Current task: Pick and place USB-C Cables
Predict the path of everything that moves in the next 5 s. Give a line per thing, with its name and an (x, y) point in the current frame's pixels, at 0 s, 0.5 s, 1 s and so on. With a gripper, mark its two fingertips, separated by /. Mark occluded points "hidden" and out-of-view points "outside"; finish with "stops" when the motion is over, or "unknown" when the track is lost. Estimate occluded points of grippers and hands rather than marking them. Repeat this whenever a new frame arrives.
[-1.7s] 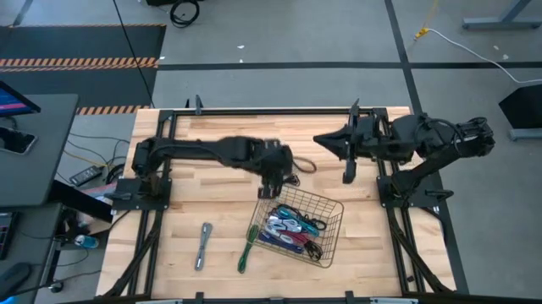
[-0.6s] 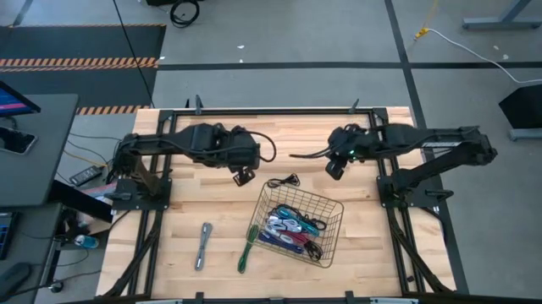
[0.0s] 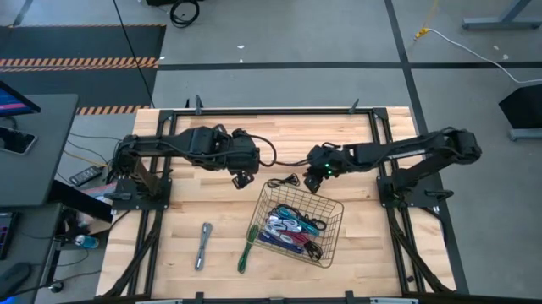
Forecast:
robot's right gripper: (304, 175)/(308, 170) (295, 182)/(299, 177) (293, 182)/(297, 177) (287, 173)/(291, 168) (293, 171)/(297, 166) (295, 172)/(299, 168) (296, 175)/(301, 170) (295, 175)/(300, 170) (286, 170)/(291, 165) (288, 184)/(293, 178) (288, 185)/(292, 179)

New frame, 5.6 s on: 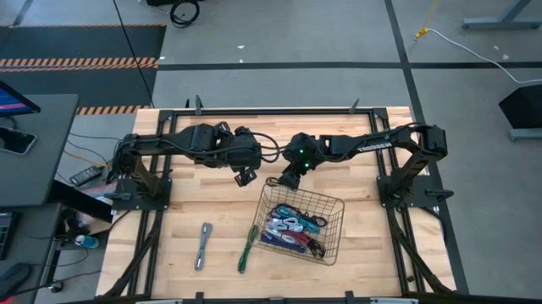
robot's right gripper: (279, 179)/(282, 174) (295, 181)/(299, 176) (295, 182)/(299, 176) (292, 184)/(297, 179) (292, 185)/(296, 181) (294, 182)/(294, 182) (290, 184)/(293, 180) (291, 183)/(295, 178) (293, 179)/(297, 174) (288, 186)/(292, 181) (288, 184)/(289, 184)

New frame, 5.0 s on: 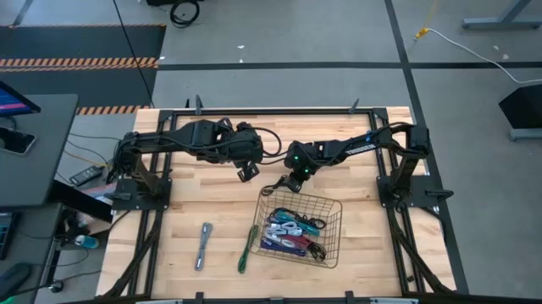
black coiled cable: (276, 186) (284, 163) (295, 144) (301, 147) (299, 163) (295, 192) (295, 213) (293, 225) (291, 228) (290, 232) (291, 233)
robot's right gripper: (288, 184)/(289, 184) (286, 169)/(286, 168) (310, 147)/(310, 146) (316, 149)/(317, 149) (315, 169)/(315, 169) (310, 193)/(310, 193) (313, 224)/(313, 224) (314, 233)/(314, 233) (314, 235)/(315, 235) (310, 236)/(314, 235) (302, 196)/(304, 193)

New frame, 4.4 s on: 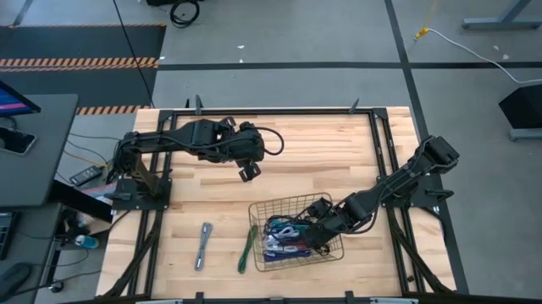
black coiled cable: (290, 231) (291, 233) (292, 234) (292, 234) (292, 234) (292, 234) (292, 234) (292, 234) (290, 228) (282, 211) (280, 208)
wire basket: (296, 231) (296, 231) (296, 231) (296, 231) (296, 231) (296, 231) (296, 231) (295, 231) (293, 225) (284, 207) (283, 203)
robot's left gripper: (248, 143)/(252, 150) (249, 144)/(253, 151) (258, 155)/(262, 162) (266, 173)/(271, 184) (277, 181)/(284, 192) (281, 191)/(281, 193) (280, 199)/(280, 199) (279, 213)/(279, 213) (273, 199)/(273, 199) (280, 174)/(280, 174) (283, 170)/(283, 170)
robot's right gripper: (311, 237)/(314, 235) (303, 206)/(306, 204) (317, 151)/(319, 147) (340, 136)/(341, 131) (345, 129)/(347, 124) (345, 127)/(347, 122) (345, 127)/(347, 122) (345, 127)/(347, 122) (346, 127)/(347, 122) (346, 128)/(348, 123) (342, 148)/(343, 146)

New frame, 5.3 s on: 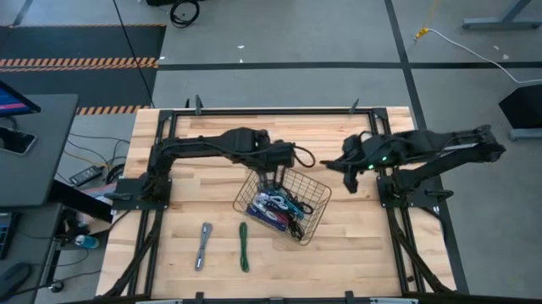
black coiled cable: (280, 208) (280, 208) (281, 207) (286, 206) (290, 204) stops
wire basket: (283, 203) (283, 203) (284, 202) (288, 199) (292, 196) stops
robot's left gripper: (270, 163)/(270, 163) (260, 156)/(260, 156) (260, 155)/(260, 155) (260, 155)/(260, 155) (261, 155)/(261, 155) (260, 156)/(260, 156) (261, 172)/(261, 172) (256, 207)/(256, 207) (219, 245)/(219, 245) (206, 251)/(207, 251) (200, 240)/(210, 241)
robot's right gripper: (328, 166)/(328, 165) (312, 189)/(312, 189) (308, 201)/(308, 201) (314, 195)/(314, 195) (314, 180)/(314, 180) (297, 169)/(297, 169) (322, 136)/(322, 136) (344, 132)/(344, 132) (342, 139)/(342, 139) (340, 148)/(340, 148) (340, 146)/(340, 146)

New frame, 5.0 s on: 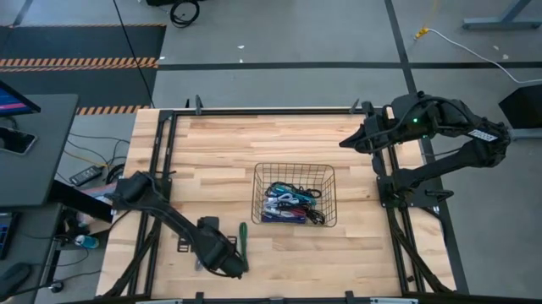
gray coiled cable: (203, 246) (200, 247) (199, 247) (198, 247) (197, 246) (196, 246) (200, 239) (215, 215) (245, 174) (272, 161) (284, 181)
robot's left gripper: (200, 240)/(210, 241) (199, 244)/(209, 244) (193, 239)/(203, 239) (191, 239)/(201, 239) (188, 251)/(198, 251) (189, 251)/(198, 251) (197, 252)/(199, 252) (214, 223)/(215, 223) (242, 175)/(243, 176) (275, 162)/(276, 163) (290, 194)/(291, 195)

